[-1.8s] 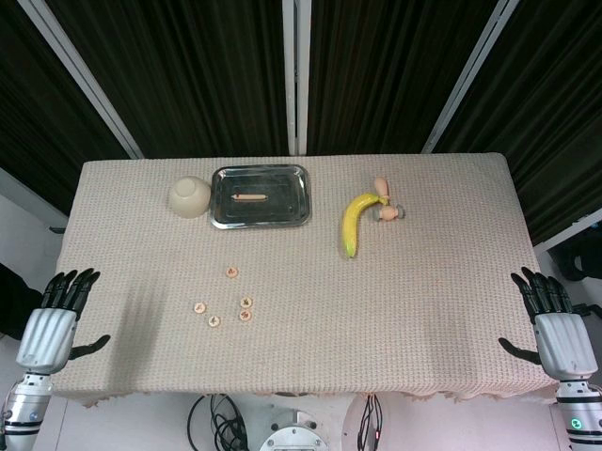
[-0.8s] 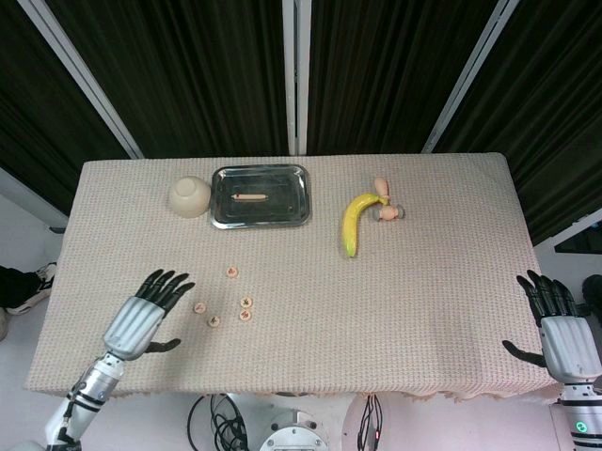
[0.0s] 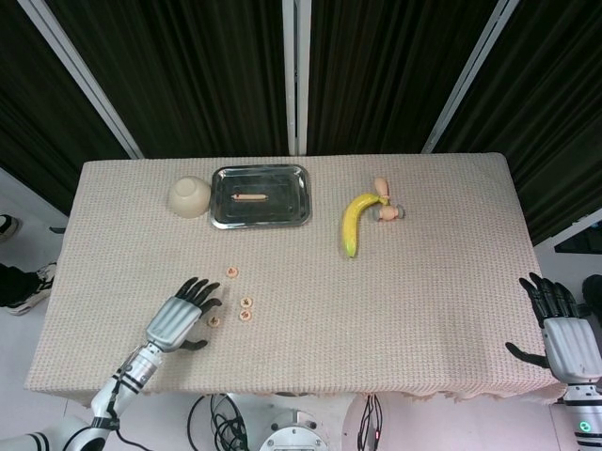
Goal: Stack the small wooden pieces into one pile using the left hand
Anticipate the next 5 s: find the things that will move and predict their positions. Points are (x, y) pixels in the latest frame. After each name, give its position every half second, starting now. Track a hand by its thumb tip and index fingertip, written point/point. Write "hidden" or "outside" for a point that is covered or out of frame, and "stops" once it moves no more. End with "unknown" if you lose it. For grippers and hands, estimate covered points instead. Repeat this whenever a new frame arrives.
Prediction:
round wooden chess piece with dark character: (214, 321) (214, 321) (214, 321) (210, 317) (203, 310) (201, 309) (200, 308) (200, 308) (200, 308) hidden hidden
left robot hand: (207, 342)/(221, 304) (208, 334)/(216, 311) (209, 330)/(215, 313) (206, 324)/(209, 310) (199, 317)/(202, 303) (197, 315)/(199, 302) (196, 315)/(200, 301) (198, 315)/(203, 300) (214, 318)/(221, 300) (241, 320)/(250, 302) (240, 327)/(249, 309)

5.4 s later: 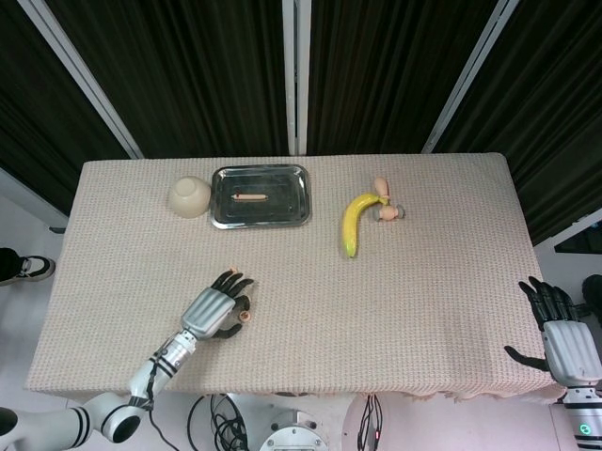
round wooden chess piece with red character: (245, 317) (242, 320) (209, 310) (200, 308) (200, 307) hidden hidden hidden hidden (200, 307) (200, 307)
round wooden chess piece with dark character: (245, 301) (245, 301) (245, 301) (245, 301) (245, 301) (245, 301) (245, 301) (245, 301) (244, 302) (223, 303) (201, 306)
left robot hand: (240, 325)/(246, 310) (239, 326)/(244, 313) (206, 316)/(209, 303) (196, 315)/(199, 301) (196, 315)/(201, 299) (213, 311)/(218, 293) (234, 306)/(240, 287) (241, 307)/(247, 291) (243, 309)/(247, 294) (222, 310)/(226, 297) (201, 313)/(203, 300)

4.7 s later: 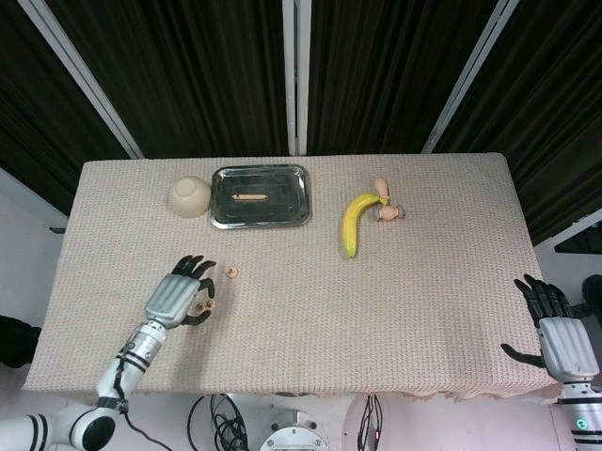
round wooden chess piece with dark character: (209, 303) (196, 307) stops
left robot hand: (209, 311)/(212, 298) (196, 315)/(198, 302) (195, 314)/(197, 301) (197, 314)/(199, 301) (198, 314)/(200, 300) (198, 314)/(202, 296) (205, 321)/(212, 278) (210, 321)/(217, 265) (208, 318)/(213, 262) (205, 317)/(210, 261) (203, 315)/(208, 262)

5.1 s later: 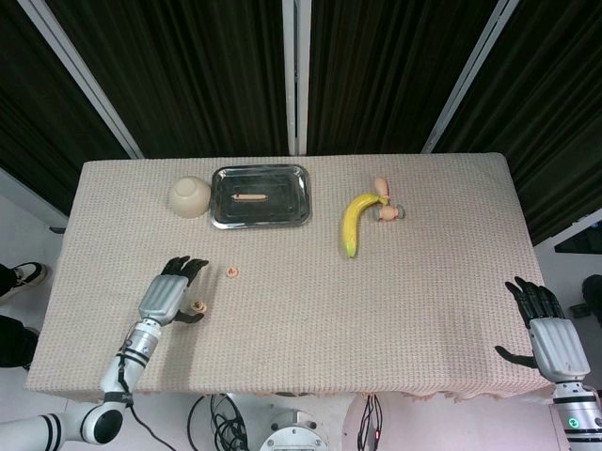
left robot hand: (203, 315)/(208, 262) (204, 317)/(209, 266) (189, 324)/(191, 286) (181, 335)/(182, 301) (185, 335)/(186, 301) (188, 337)/(191, 304) (192, 335)/(194, 300) (204, 318)/(207, 280) (221, 292)/(226, 255) (230, 279)/(236, 247) (231, 282)/(236, 256)

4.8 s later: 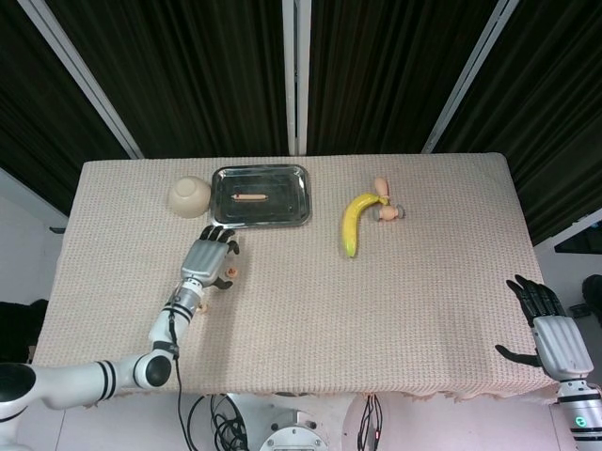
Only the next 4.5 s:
round wooden chess piece with red character: (232, 272) (232, 272) (231, 271) (229, 270) (199, 282) (201, 299) (200, 305) stops
left robot hand: (231, 283)/(237, 253) (231, 281)/(234, 261) (231, 277)/(232, 265) (229, 276)/(230, 263) (200, 289)/(200, 274) (202, 306)/(202, 291) (200, 312)/(201, 298) stops
right robot hand: (496, 346)/(507, 281) (499, 347)/(509, 282) (498, 348)/(508, 283) (497, 347)/(508, 282) (483, 341)/(491, 275) stops

